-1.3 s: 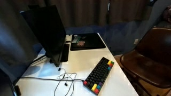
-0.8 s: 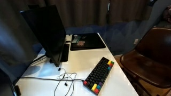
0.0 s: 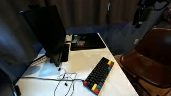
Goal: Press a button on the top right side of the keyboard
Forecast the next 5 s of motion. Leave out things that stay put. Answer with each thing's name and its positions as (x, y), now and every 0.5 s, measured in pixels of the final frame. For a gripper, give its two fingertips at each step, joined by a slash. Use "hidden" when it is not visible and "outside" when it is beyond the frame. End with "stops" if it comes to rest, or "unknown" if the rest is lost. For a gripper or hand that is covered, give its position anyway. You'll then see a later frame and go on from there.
gripper: (134, 25)/(137, 28) (126, 36)/(130, 42) (126, 35)/(130, 41) (115, 41)/(116, 47) (106, 50)/(105, 55) (101, 56)/(101, 58) (100, 60)/(100, 60) (99, 62)/(99, 62) stops

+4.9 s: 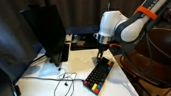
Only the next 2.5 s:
gripper: (98, 62)/(98, 62) (98, 63)/(98, 63) (96, 60)/(96, 61) (97, 51)/(95, 55) (105, 42)/(104, 49) (113, 34)/(115, 40)

